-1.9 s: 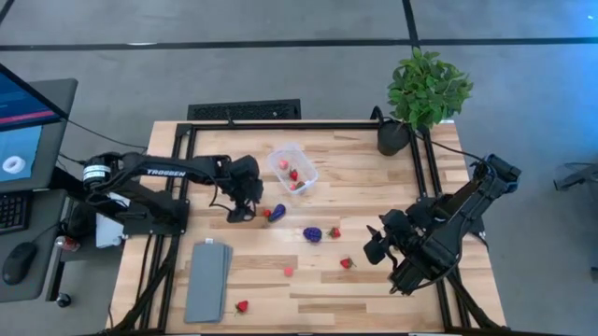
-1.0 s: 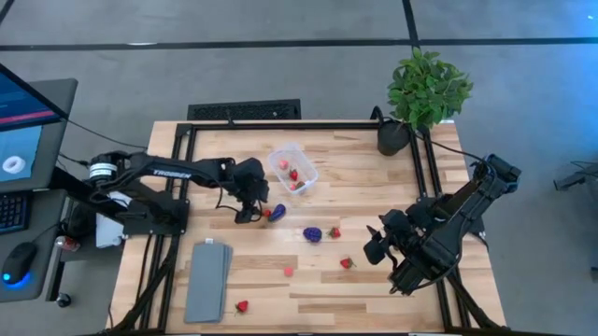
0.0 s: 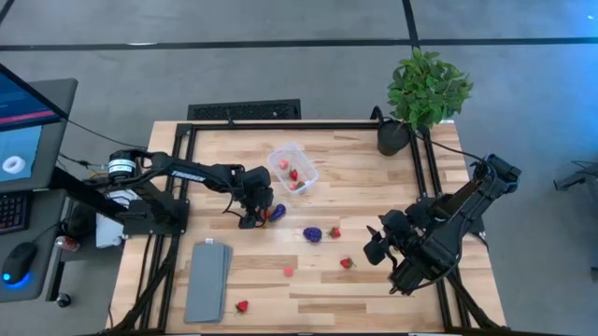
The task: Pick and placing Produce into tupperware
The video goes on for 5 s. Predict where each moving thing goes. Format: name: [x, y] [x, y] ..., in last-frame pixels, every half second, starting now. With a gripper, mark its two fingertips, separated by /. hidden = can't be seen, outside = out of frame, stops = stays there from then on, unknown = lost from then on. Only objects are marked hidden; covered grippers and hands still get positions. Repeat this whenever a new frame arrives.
small red strawberry: [265, 214] [265, 214] [264, 215] [264, 215] [264, 215] [264, 215] [265, 214] [266, 214] [267, 212] [270, 204] [277, 187]
robot's left gripper: [267, 209]/[264, 220] [269, 208]/[266, 219] [269, 210]/[266, 221] [268, 208]/[266, 219] [268, 208]/[266, 219] [268, 209]/[266, 218] [268, 210]/[266, 217] [268, 211]/[266, 216] [267, 211]/[265, 216] [268, 203]/[267, 208] [278, 184]/[277, 190]

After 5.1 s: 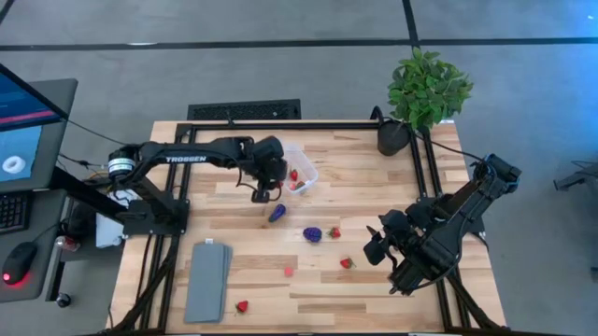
small red strawberry: [278, 183] [284, 163] [286, 151] [290, 153] [292, 154] [293, 154] [293, 158] [288, 167] stops
robot's left gripper: [280, 179]/[279, 185] [285, 157]/[285, 163] [288, 144]/[288, 150] [289, 154]/[289, 159] [293, 152]/[293, 157] [294, 150]/[294, 156] [294, 149]/[295, 157] [294, 147]/[294, 157] [286, 151]/[286, 161] [272, 175]/[271, 184] [271, 186]/[270, 196]

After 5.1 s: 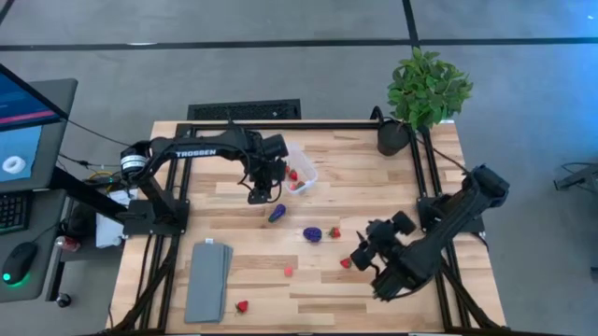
robot's left gripper: [271, 187]/[270, 196] [268, 195]/[268, 204] [270, 200]/[274, 208] [279, 201]/[283, 209] [278, 201]/[282, 210] [278, 209]/[282, 218] [279, 210]/[282, 219] [277, 211]/[280, 220] [277, 214]/[279, 220] [277, 214]/[279, 221] [284, 210]/[286, 217]
robot's right gripper: [357, 232]/[369, 221] [348, 243]/[360, 233] [353, 238]/[366, 229] stops

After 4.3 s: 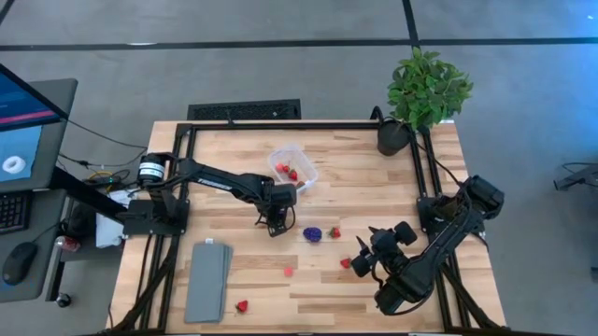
purple toy eggplant: hidden hidden hidden [299, 179] [297, 155] [294, 152] [294, 155] [294, 160] stops
robot's left gripper: [277, 213]/[280, 221] [279, 212]/[281, 220] [295, 203]/[296, 211] [293, 171]/[295, 179] [287, 145]/[289, 153] [291, 151]/[293, 158] [291, 153]/[293, 160] [290, 150]/[293, 161] [280, 153]/[281, 165] [261, 153]/[263, 167] [235, 191]/[235, 205]

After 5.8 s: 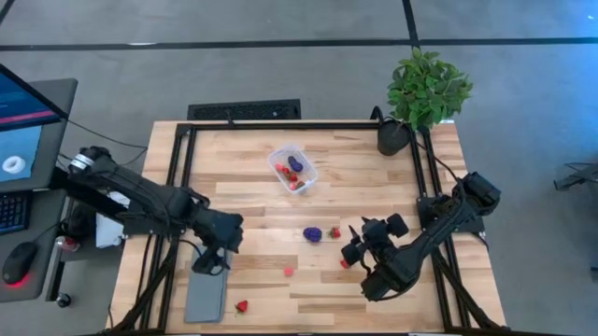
robot's left gripper: [236, 254]/[228, 268] [244, 281]/[237, 295] [243, 295]/[237, 311] [243, 294]/[237, 310] [243, 295]/[236, 311] [244, 296]/[237, 311] [246, 297]/[240, 312] [246, 298]/[240, 313] [245, 299]/[240, 311] [244, 300]/[240, 309] [254, 275]/[251, 284]
robot's right gripper: [350, 226]/[363, 217] [356, 238]/[368, 227] [361, 246]/[373, 234] stops

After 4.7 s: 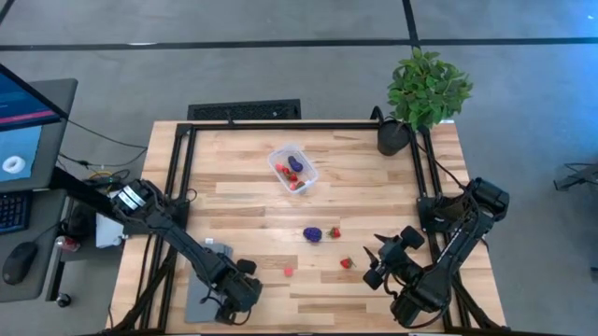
large red strawberry: hidden hidden [273, 216] [280, 187] [283, 162] [283, 159] [284, 162] [283, 169] [283, 174] stops
robot's left gripper: [246, 294]/[242, 304] [261, 257]/[259, 267] [274, 212]/[274, 222] [282, 177]/[283, 187] [285, 154]/[288, 162] [284, 157]/[286, 165] [285, 153]/[288, 161] [286, 154]/[289, 164] [288, 164]/[286, 175] [263, 173]/[258, 184] [226, 163]/[223, 176]
robot's right gripper: [364, 246]/[375, 234] [365, 249]/[376, 236] [364, 250]/[375, 237] [363, 250]/[374, 238] [360, 248]/[371, 237] [356, 248]/[368, 237] [354, 249]/[365, 238] [351, 252]/[363, 242] [356, 261]/[367, 251] [353, 272]/[362, 262] [356, 269]/[363, 255]

